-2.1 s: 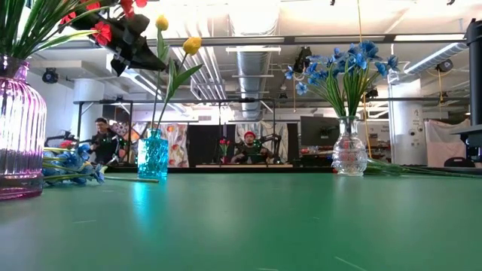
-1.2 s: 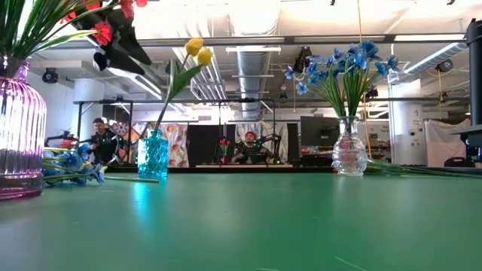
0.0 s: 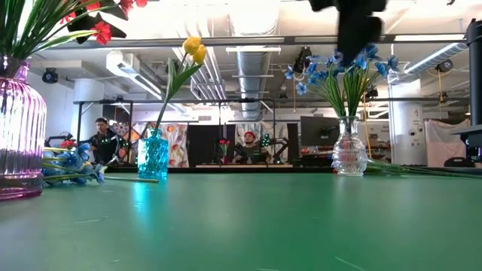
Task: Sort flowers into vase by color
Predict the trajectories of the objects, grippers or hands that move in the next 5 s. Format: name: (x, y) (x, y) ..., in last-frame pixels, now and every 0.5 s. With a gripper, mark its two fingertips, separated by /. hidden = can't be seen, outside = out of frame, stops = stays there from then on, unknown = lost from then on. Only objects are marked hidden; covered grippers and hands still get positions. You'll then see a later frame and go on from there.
robot's right gripper: (340, 49)/(345, 65) (431, 86)/(434, 92) (464, 132)/(475, 128) (438, 142)/(455, 135) (427, 162)/(442, 151) (431, 171)/(442, 157) (433, 176)/(441, 166) (436, 177)/(441, 170) (439, 175)/(441, 173) (445, 174)/(445, 174) (456, 160)/(456, 160)

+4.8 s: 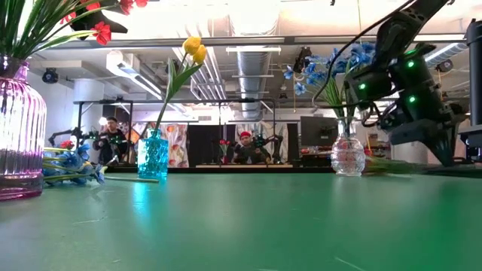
bunch of red flowers: (398, 163) (403, 161) (412, 160) (407, 162) (394, 165) (377, 164) (353, 159) (332, 152) (315, 142) (290, 121) (245, 61)
robot's left gripper: (125, 28)/(127, 14) (125, 28)/(127, 13) (125, 28)/(127, 13) (125, 28)/(127, 13) outside outside outside outside outside outside outside
robot's right gripper: (455, 165)/(455, 165) (455, 151)/(455, 151) outside outside (419, 166)/(438, 171) (420, 197)/(435, 197) (391, 174)/(391, 174) (367, 164)/(368, 164) (361, 161)/(361, 161) (312, 132)/(312, 133) (244, 62)/(245, 62)

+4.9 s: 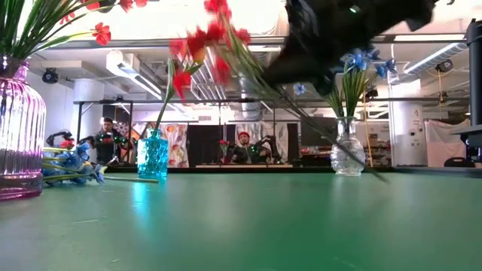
bunch of red flowers: (247, 72) (238, 19) (214, 9) (199, 11) (221, 10) (217, 8) (203, 8) (196, 8) (130, 10) (63, 11) (29, 11)
robot's right gripper: (257, 81)/(258, 82) outside outside outside outside outside outside outside outside outside outside

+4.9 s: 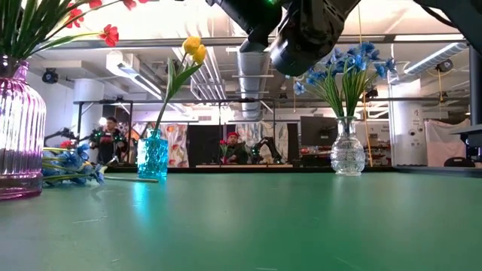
bunch of red flowers: (30, 11) (23, 9) (15, 13) (10, 21) (9, 23) (11, 25) (13, 29) (16, 32) (19, 35) (23, 38) (24, 34)
purple ribbed glass vase: (11, 131) (11, 131) (11, 131) (11, 131) (11, 131) (12, 131) (15, 132) (18, 132) (22, 132) (25, 132) (26, 132)

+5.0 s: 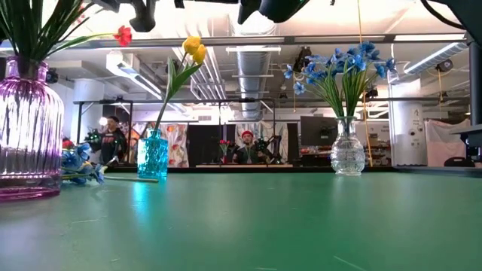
bunch of red flowers: (24, 34) (25, 36) (26, 37) (27, 40) (27, 42) stops

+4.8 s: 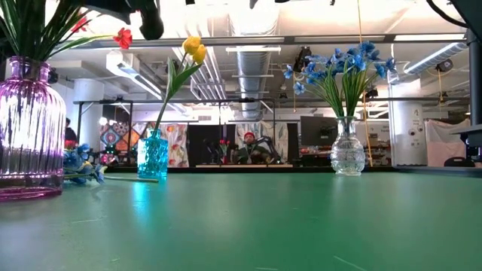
robot's right gripper: outside outside outside/(83, 4) outside/(103, 30) (84, 9)/(111, 43) (95, 21)/(120, 52) (95, 19)/(119, 50) (95, 19)/(119, 50) (93, 15)/(118, 48) (91, 13)/(116, 47) (90, 12)/(116, 47)

